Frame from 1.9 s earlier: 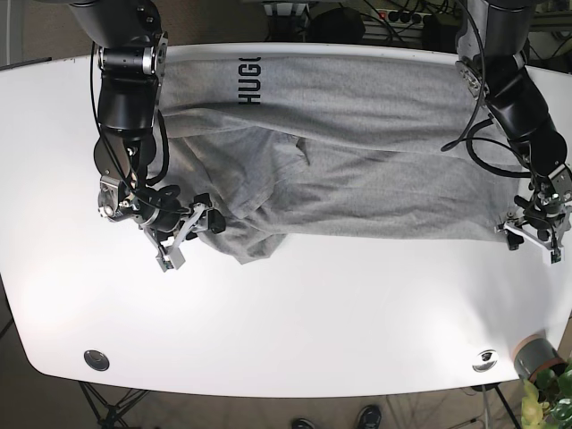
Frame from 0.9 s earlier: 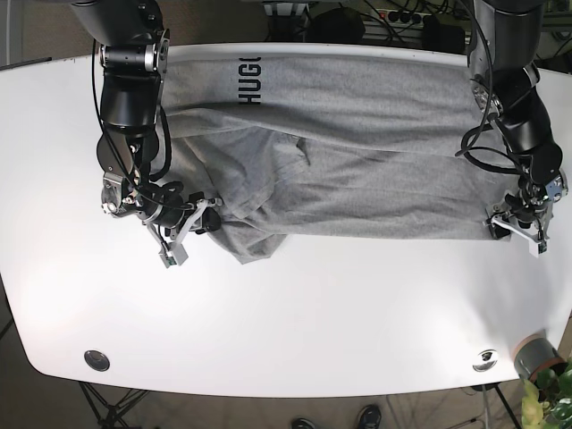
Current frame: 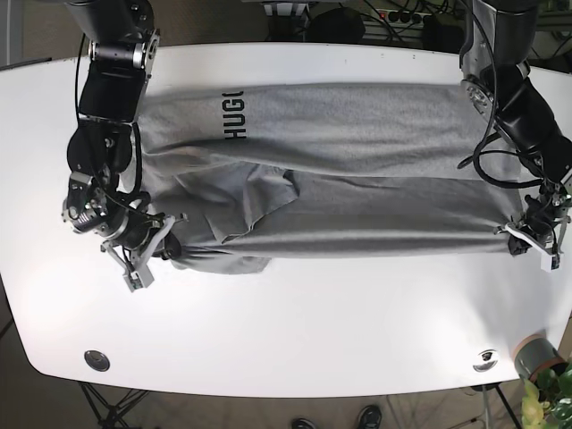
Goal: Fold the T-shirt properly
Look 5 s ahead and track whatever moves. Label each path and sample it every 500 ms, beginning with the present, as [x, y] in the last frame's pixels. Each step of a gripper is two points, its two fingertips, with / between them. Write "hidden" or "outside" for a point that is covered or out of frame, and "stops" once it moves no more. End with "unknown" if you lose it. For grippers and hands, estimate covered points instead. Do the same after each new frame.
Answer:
grey T-shirt with black lettering: [329, 174] [325, 164] [325, 164] [325, 164] [325, 164] [325, 165] [325, 166] [328, 160] [331, 146] [324, 140] [320, 139]
robot's left gripper: [516, 250]/[516, 251] [523, 219]/[522, 219] [521, 216]/[520, 216] [520, 215]/[519, 215] [520, 215]/[519, 215] [521, 216]/[520, 216] [514, 227]/[513, 227] [529, 226]/[528, 226] [529, 203]/[528, 203] [522, 169]/[521, 169] [533, 165]/[510, 162]
robot's right gripper: [176, 250]/[174, 251] [164, 217]/[162, 217] [195, 239]/[154, 249] [221, 243]/[190, 246] [236, 246]/[205, 247] [224, 243]/[216, 243] [213, 263]/[210, 263] [193, 239]/[190, 239] [183, 187]/[180, 188] [180, 159]/[177, 159] [169, 161]/[139, 163]

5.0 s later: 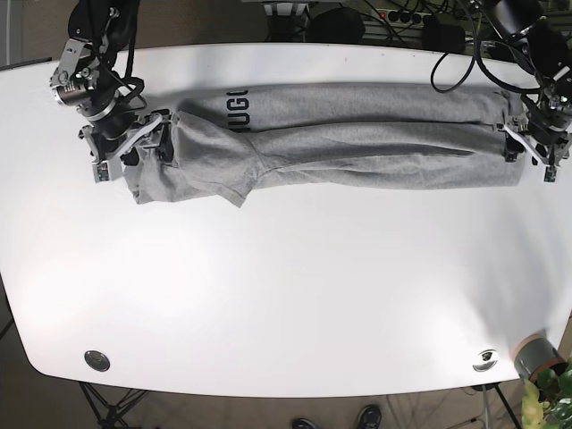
grey T-shirt with black lettering: [320, 139] [320, 139] [319, 139] [315, 137] [314, 137] [313, 142] [311, 152] [311, 160] stops
robot's left gripper: [533, 165]/[510, 162] [522, 190]/[498, 186] [509, 169]/[488, 167] [511, 167]/[490, 165] [520, 186]/[498, 183] [507, 184]/[483, 176] [486, 147]/[464, 140] [493, 178]/[472, 173] stops
robot's right gripper: [169, 161]/[139, 163] [164, 194]/[136, 194] [153, 198]/[149, 198] [113, 193]/[111, 192] [141, 196]/[116, 194] [193, 161]/[166, 165] [199, 160]/[173, 163] [188, 183]/[163, 185] [190, 189]/[163, 195] [183, 183]/[172, 184] [165, 169]/[162, 169]

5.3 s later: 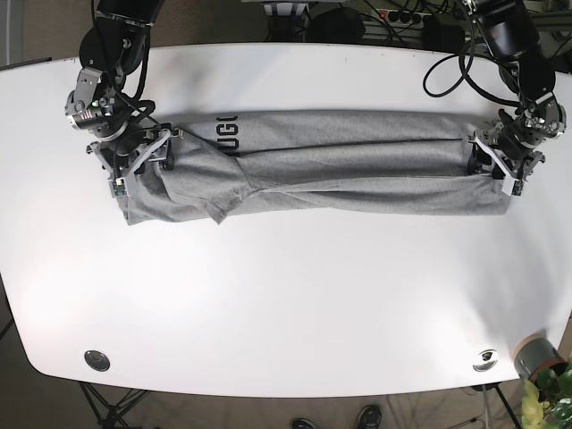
grey T-shirt with black lettering: [311, 164] [313, 166] [314, 167] [314, 167] [314, 167] [314, 167] [314, 167] [316, 171] [286, 171] [277, 170] [274, 170]
robot's left gripper: [495, 177]/[474, 173] [499, 191]/[478, 187] [530, 211]/[504, 207] [546, 181]/[519, 188] [533, 176]/[509, 184] [520, 175]/[499, 185] [494, 177]/[492, 178] [492, 200]/[489, 199] [396, 197]/[393, 196] [359, 193]/[356, 191] [352, 199]/[327, 183]
robot's right gripper: [170, 166]/[146, 168] [202, 170]/[175, 177] [205, 170]/[180, 174] stops

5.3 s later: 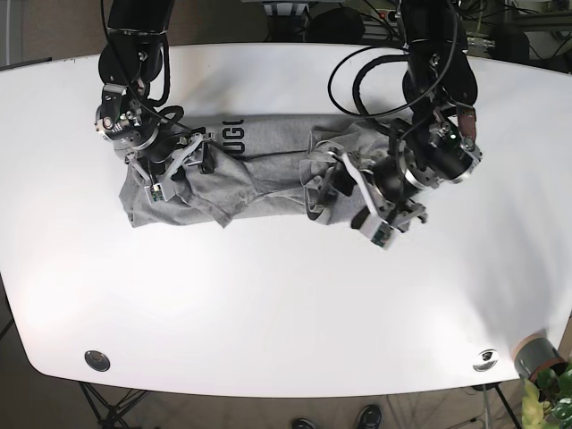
robot's left gripper: [355, 227]/[325, 209] [393, 203]/[384, 199] [364, 166]/[357, 160] [308, 155]/[303, 147] [374, 212]/[365, 207] [442, 206]/[415, 203] [439, 185]/[415, 181] [437, 181]/[413, 175] [429, 179]/[421, 177] [423, 177]/[416, 175] [385, 173]/[377, 170]
robot's right gripper: [208, 170]/[182, 175] [208, 170]/[182, 175] [208, 170]/[182, 174] [208, 170]/[182, 174] [207, 175]/[182, 177] [172, 208]/[140, 203] [124, 209]/[101, 194] [148, 201]/[126, 187] [173, 187]/[157, 180] [160, 191]/[157, 191] [191, 196]/[187, 197]

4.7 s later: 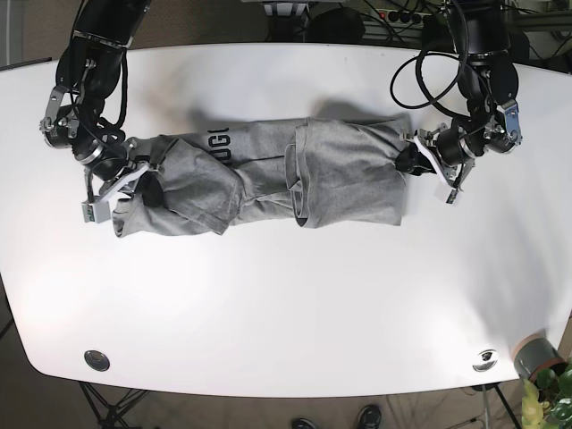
grey T-shirt with black lettering: [264, 177] [275, 178] [287, 179] [299, 180] [297, 179] [300, 179] [300, 179] [300, 178] [300, 180] [300, 186] [301, 188]
robot's left gripper: [410, 174]/[403, 172] [372, 171]/[365, 168] [371, 171]/[364, 168] [371, 171]/[364, 168] [371, 171]/[364, 168] [371, 171]/[364, 168] [397, 193]/[389, 187] [352, 202]/[344, 195] [358, 195]/[351, 190] [372, 217]/[364, 210] [365, 148]/[357, 142]
robot's right gripper: [156, 199]/[153, 198] [221, 190]/[217, 191] [284, 191]/[281, 193] [321, 199]/[317, 202] [355, 167]/[315, 202] [339, 178]/[298, 206] [278, 210]/[262, 217] [258, 231]/[249, 234] [249, 221]/[241, 223] [241, 235]/[232, 238] [226, 242]/[218, 244]

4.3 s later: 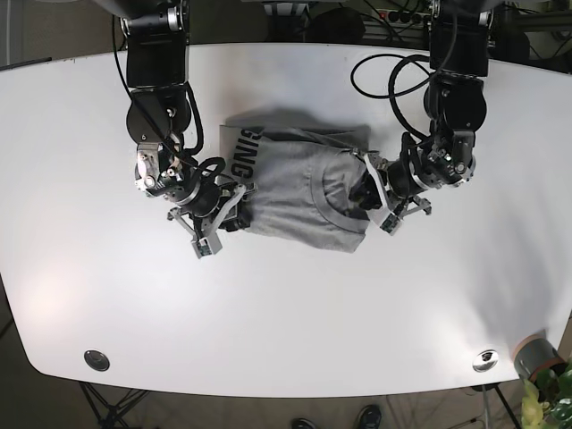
grey T-shirt with black lettering: [299, 185] [301, 187] [302, 189] [303, 190] [310, 193] [315, 194] [317, 195] [318, 194] [353, 190] [435, 180] [517, 170]
robot's left gripper: [362, 205]/[354, 199] [364, 167]/[356, 160] [369, 148]/[361, 142] [379, 197]/[371, 192] [378, 244]/[371, 240] [380, 266]/[372, 261] [375, 276]/[339, 261] [331, 247]/[295, 235] [327, 218]/[297, 201] [436, 206]/[408, 191] [537, 184]/[512, 175]
robot's right gripper: [243, 224]/[235, 226] [232, 243]/[224, 245] [227, 239]/[219, 241] [231, 201]/[223, 203] [250, 172]/[242, 175] [265, 175]/[257, 178] [253, 174]/[245, 177] [225, 184]/[217, 187] [218, 191]/[209, 193] stops

